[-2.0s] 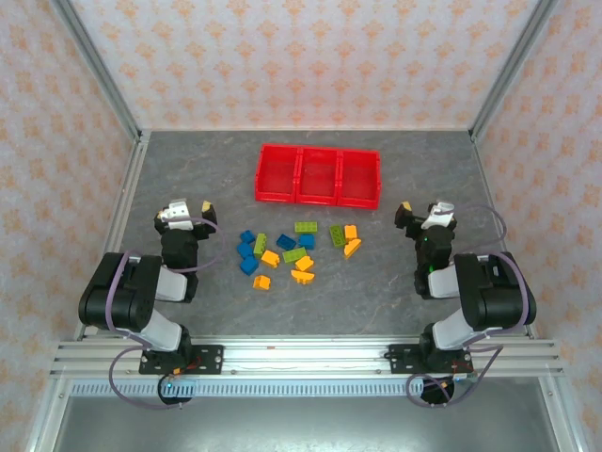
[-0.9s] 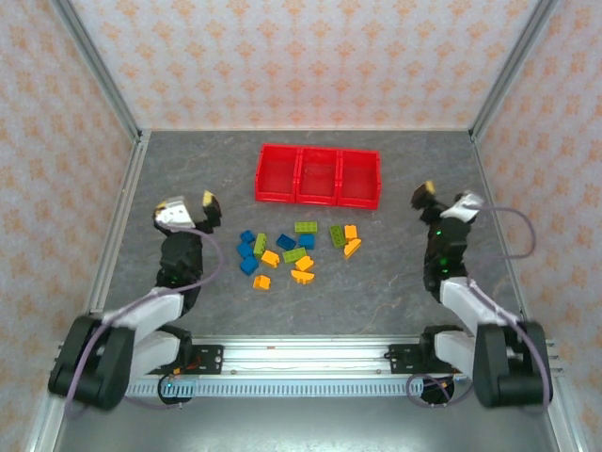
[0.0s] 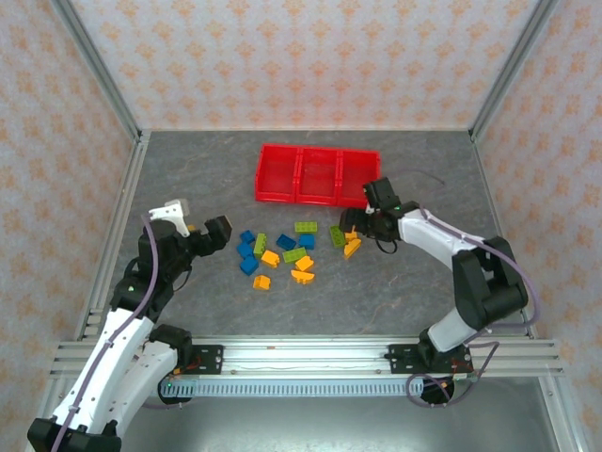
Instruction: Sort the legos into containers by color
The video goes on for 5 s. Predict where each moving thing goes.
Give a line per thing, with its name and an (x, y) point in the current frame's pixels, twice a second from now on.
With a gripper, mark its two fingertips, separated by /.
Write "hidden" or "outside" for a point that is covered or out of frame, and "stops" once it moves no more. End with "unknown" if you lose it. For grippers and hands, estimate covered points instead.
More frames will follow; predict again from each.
yellow square brick: (351, 233) (351, 233) (351, 233) (350, 233) (353, 233) (354, 232) (356, 229) hidden (358, 178) stops
robot's left gripper: (193, 227)/(224, 219) (211, 234)/(239, 229) (214, 236)/(242, 231) (216, 237)/(245, 233) (217, 237)/(246, 233) (217, 237)/(246, 233) (218, 238)/(247, 234) (217, 238)/(246, 234) (211, 242)/(241, 234) (207, 228)/(235, 225) (219, 236)/(248, 235)
robot's right gripper: (346, 224)/(373, 230) (343, 221)/(360, 223) (346, 223)/(361, 224) (342, 226)/(360, 227) (343, 226)/(360, 227) (349, 228)/(362, 228) (354, 232)/(362, 232) (352, 185)/(361, 186) (354, 172)/(365, 172) (355, 175)/(388, 183) (358, 231)/(386, 248)

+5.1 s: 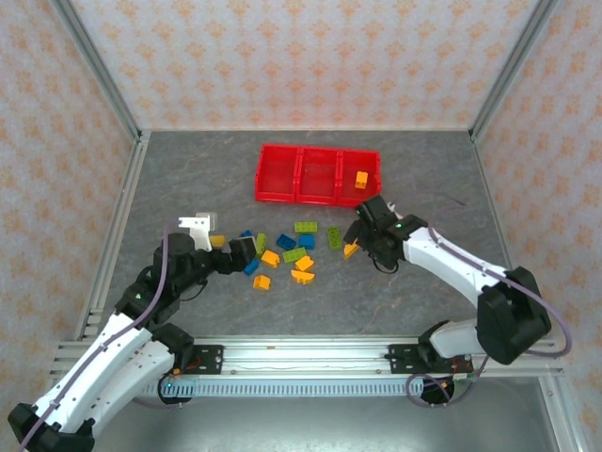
yellow curved brick: (353, 248) (353, 248) (353, 248) (354, 248) (358, 232) (364, 188) (353, 185) stops
robot's right gripper: (354, 238)/(381, 255) (346, 240)/(370, 256) (350, 240)/(367, 251) (358, 244)/(362, 247) (359, 219)/(360, 220) (368, 173)/(369, 173) (351, 178)/(362, 182) (351, 171)/(372, 178) (356, 180)/(380, 188) (337, 229)/(364, 236) (329, 244)/(359, 247)

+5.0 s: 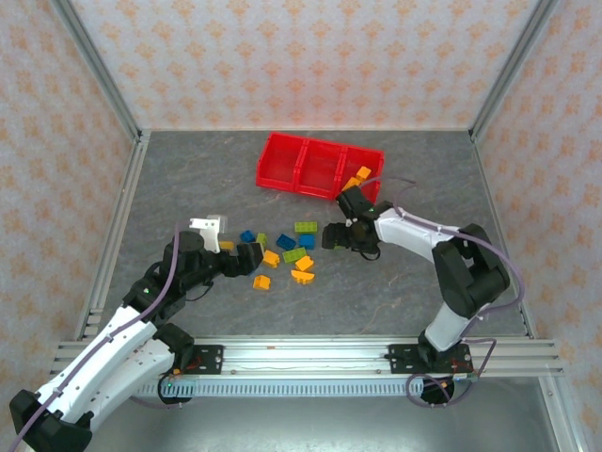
green rectangular brick: (334, 237) (334, 237) (336, 236) (338, 235) hidden hidden hidden hidden (317, 170) (318, 174) (319, 178)
robot's right gripper: (330, 244)/(359, 247) (328, 240)/(349, 241) (333, 241)/(345, 241) (332, 228)/(340, 228) (308, 173)/(316, 174) (315, 160)/(324, 163) (307, 157)/(327, 163) (330, 149)/(351, 156) (372, 174)/(388, 179) (374, 182)/(384, 184) (376, 188)/(381, 188)

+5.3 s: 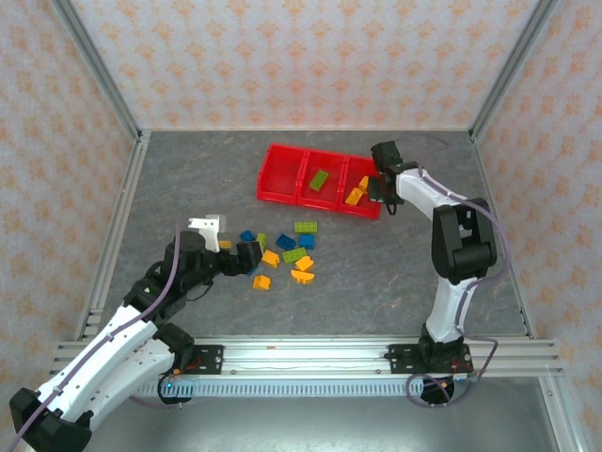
red three-compartment tray: (321, 181) (319, 188) (317, 195) stops
yellow square brick: (365, 184) hidden hidden hidden hidden (361, 199) hidden hidden hidden hidden (361, 201)
yellow curved brick: (355, 197) hidden hidden hidden hidden (352, 213) stops
green rectangular brick: (319, 180) (316, 187) (314, 194) stops
yellow curved brick: (302, 277) (302, 277) (302, 277) (302, 277) hidden hidden hidden hidden (353, 180) (351, 189) (350, 198)
robot's left gripper: (231, 243)/(259, 244) (231, 244)/(260, 244) (231, 243)/(260, 244) (222, 239)/(251, 239) (201, 238)/(230, 235) (206, 239)/(236, 239) (204, 238)/(234, 238) (215, 239)/(242, 244) (229, 236)/(255, 245) (234, 240)/(259, 250) (234, 240)/(259, 250)
robot's right gripper: (379, 196)/(383, 196) (371, 208)/(384, 208) (366, 191)/(394, 195) (311, 252)/(335, 243) (303, 287)/(322, 272) (299, 286)/(313, 274) (299, 282)/(303, 278) (291, 254)/(296, 251) (346, 192)/(352, 192) (347, 183)/(352, 183) (344, 193)/(360, 193)

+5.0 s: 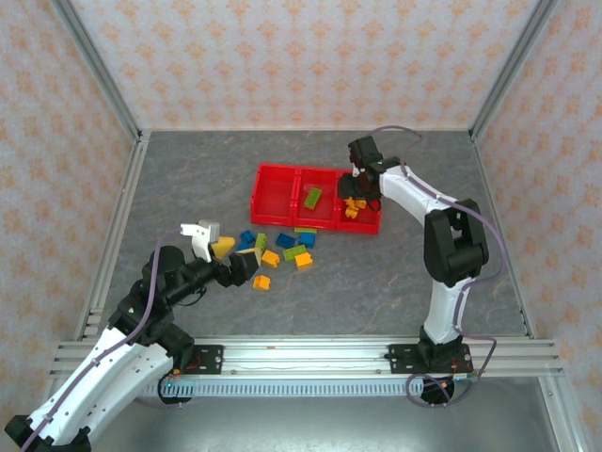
yellow square brick: (304, 261) (304, 261) (303, 262) (303, 263) hidden hidden hidden hidden hidden (364, 211) (364, 211)
robot's left gripper: (234, 240)/(259, 250) (233, 239)/(259, 248) (233, 239)/(259, 247) (231, 238)/(258, 245) (231, 238)/(258, 245) (231, 238)/(258, 245) (232, 239)/(259, 246) (232, 239)/(259, 246) (223, 241)/(254, 241) (246, 276)/(279, 269) (252, 284)/(276, 261)
robot's right gripper: (344, 193)/(361, 193) (334, 191)/(363, 194) (299, 250)/(328, 245) (293, 262)/(313, 257) (299, 257)/(311, 253) (339, 196)/(353, 195) (353, 199)/(366, 197) (351, 199)/(374, 197) (354, 197)/(389, 197) (360, 222)/(395, 223) (356, 224)/(389, 225)

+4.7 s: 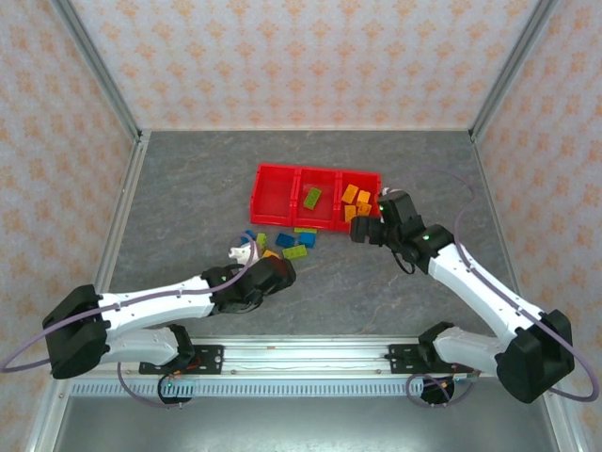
robot's left gripper: (255, 282)/(286, 269) (250, 290)/(273, 265) (254, 289)/(272, 274) (254, 287)/(267, 280) (257, 278)/(269, 272) (292, 203)/(305, 199) (342, 188)/(356, 189) (337, 184)/(365, 187) (293, 197)/(328, 202) (265, 240)/(295, 247) (261, 243)/(288, 250)
robot's right gripper: (358, 226)/(393, 227) (355, 224)/(388, 225) (355, 225)/(388, 226) (355, 225)/(388, 226) (359, 222)/(393, 224) (401, 205)/(437, 217) (417, 216)/(450, 232) (418, 217)/(451, 233) (413, 216)/(445, 232) stops

